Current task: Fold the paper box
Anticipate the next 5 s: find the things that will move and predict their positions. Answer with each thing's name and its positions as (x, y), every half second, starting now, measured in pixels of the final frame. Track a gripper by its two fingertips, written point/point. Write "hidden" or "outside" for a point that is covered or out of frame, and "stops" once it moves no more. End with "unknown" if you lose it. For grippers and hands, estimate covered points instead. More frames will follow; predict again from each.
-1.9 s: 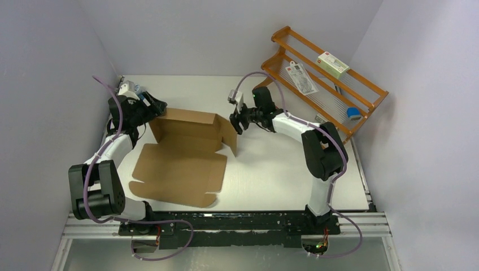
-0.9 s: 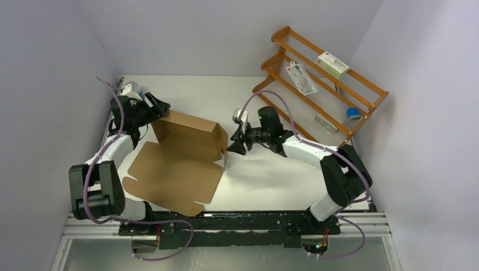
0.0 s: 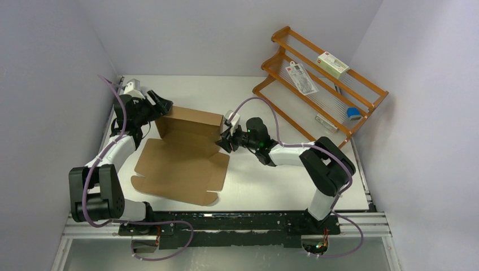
brown cardboard box: (183, 155) (192, 149) (198, 146) (201, 145) (214, 158) (220, 166) (219, 166) (219, 164) (218, 162) (218, 160) (218, 157)
robot's left gripper: (161, 107)/(173, 103) (162, 108)/(174, 103) (165, 108)/(176, 103) (168, 108)/(179, 103) (154, 85)/(171, 81) (192, 110)/(205, 108) (207, 113)/(218, 113) (210, 114)/(220, 114) (213, 116)/(221, 116) stops
robot's right gripper: (215, 142)/(220, 135) (218, 130)/(224, 124) (226, 120)/(227, 119) (228, 117)/(230, 116) (225, 121)/(226, 120) (226, 127)/(227, 126) (224, 129)/(227, 126) (220, 130)/(225, 124) (219, 124)/(222, 120) (223, 119)/(224, 118) (227, 116)/(228, 116)

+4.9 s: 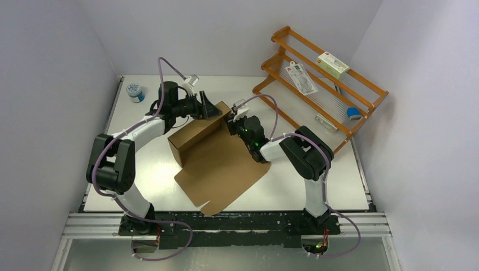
brown cardboard box: (218, 157) (219, 156) (223, 158) (223, 158) (223, 158) (223, 158) (223, 158) (223, 157) (221, 154) (214, 148) (208, 142)
robot's left gripper: (214, 113)/(222, 113) (215, 112)/(223, 113) (212, 114)/(223, 114) (201, 101)/(217, 104) (207, 115)/(226, 128) (210, 123)/(224, 137) (207, 124)/(215, 133) (205, 121)/(207, 124) (199, 116)/(199, 116) (177, 114)/(178, 114) (178, 146)/(179, 146)
robot's right gripper: (226, 117)/(227, 116) (229, 115)/(231, 114) (225, 118)/(236, 114) (232, 123)/(249, 119) (250, 136)/(268, 134) (258, 138)/(277, 138) (261, 138)/(280, 138) (262, 138)/(281, 138) (263, 137)/(282, 137) (261, 121)/(281, 119) (251, 126)/(270, 120)

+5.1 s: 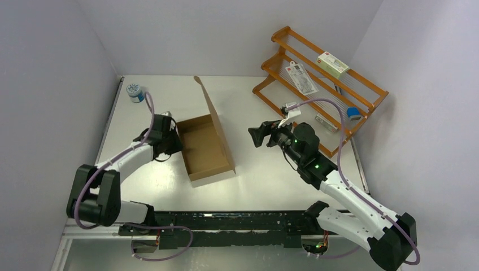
brown cardboard box: (207, 141) (217, 144) (221, 145) (221, 145) (223, 145) (224, 139) (224, 126) (226, 125) stops
robot's left gripper: (182, 148)/(183, 148) (189, 156)/(197, 150) (168, 123)/(188, 121) (153, 122)/(176, 123) (151, 123)/(175, 125) (153, 123)/(176, 125) (153, 123)/(176, 125) (153, 121)/(176, 125) (160, 113)/(182, 118) (165, 101)/(186, 109) (174, 97)/(191, 106)
robot's right gripper: (250, 128)/(269, 122) (251, 131)/(269, 125) (253, 111)/(272, 104) (224, 116)/(243, 104) (226, 117)/(231, 113) (229, 108)/(229, 108) (225, 101)/(225, 101) (228, 99)/(228, 97) (240, 99)/(243, 85) (269, 94)/(276, 80) (264, 100)/(268, 89)

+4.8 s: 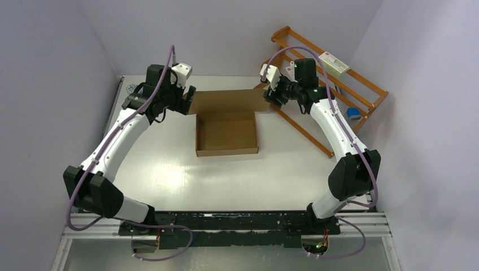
brown cardboard box: (227, 122) (226, 121) (227, 120) (228, 120) (227, 120) (227, 122) (228, 122) (228, 123) (225, 132) (223, 144) (225, 155)
robot's left gripper: (170, 96)/(189, 105) (179, 96)/(193, 104) (184, 99)/(190, 102) (188, 101)/(190, 102) (194, 106)/(195, 106) (195, 108)/(197, 108) (199, 107)/(200, 107) (199, 109)/(200, 109) (193, 126)/(199, 126) (182, 133)/(196, 135) (165, 145)/(182, 148)
robot's right gripper: (266, 99)/(271, 87) (261, 103)/(264, 94) (260, 102)/(262, 98) (260, 98)/(261, 97) (258, 100)/(258, 100) (258, 102)/(258, 102) (260, 102)/(260, 102) (259, 104)/(259, 104) (256, 122)/(258, 122) (246, 136)/(257, 135) (251, 149)/(267, 144)

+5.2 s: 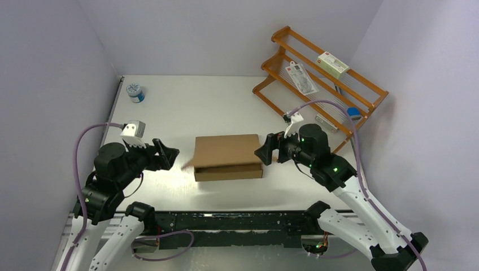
brown cardboard box: (228, 157) (228, 157) (228, 157) (227, 152) (225, 140) (225, 137) (224, 139) stops
robot's left gripper: (159, 147)/(178, 149) (167, 158)/(184, 158) (182, 163)/(197, 160) (192, 155)/(205, 151) (197, 132)/(209, 128) (191, 131)/(207, 128) (189, 144)/(206, 143) (187, 152)/(203, 151) (190, 150)/(202, 149) (191, 142)/(208, 140) (172, 138)/(190, 133)
robot's right gripper: (256, 151)/(274, 144) (257, 158)/(275, 153) (252, 157)/(269, 156) (241, 152)/(257, 151) (240, 129)/(255, 129) (241, 131)/(256, 129) (246, 140)/(260, 139) (249, 147)/(262, 145) (248, 146)/(257, 145) (249, 144)/(263, 142) (237, 152)/(250, 140)

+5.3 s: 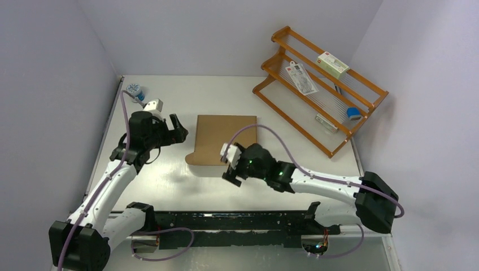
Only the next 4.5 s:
brown cardboard box: (227, 141) (227, 141) (226, 140) (221, 138) (213, 136) (216, 131) (219, 127) (220, 124) (222, 121) (222, 119)
robot's left gripper: (167, 134)/(186, 131) (164, 136)/(184, 136) (166, 137)/(185, 137) (166, 136)/(185, 136) (157, 119)/(180, 120) (151, 120)/(174, 121) (149, 123)/(173, 124) (150, 124)/(174, 125) (154, 122)/(177, 124) (161, 107)/(184, 110)
robot's right gripper: (225, 174)/(232, 155) (225, 174)/(225, 159) (228, 159)/(228, 156) (219, 147)/(219, 147) (217, 142)/(217, 142) (226, 122)/(226, 122) (226, 112)/(226, 111) (225, 114)/(226, 106) (238, 113)/(247, 98) (261, 104)/(275, 94)

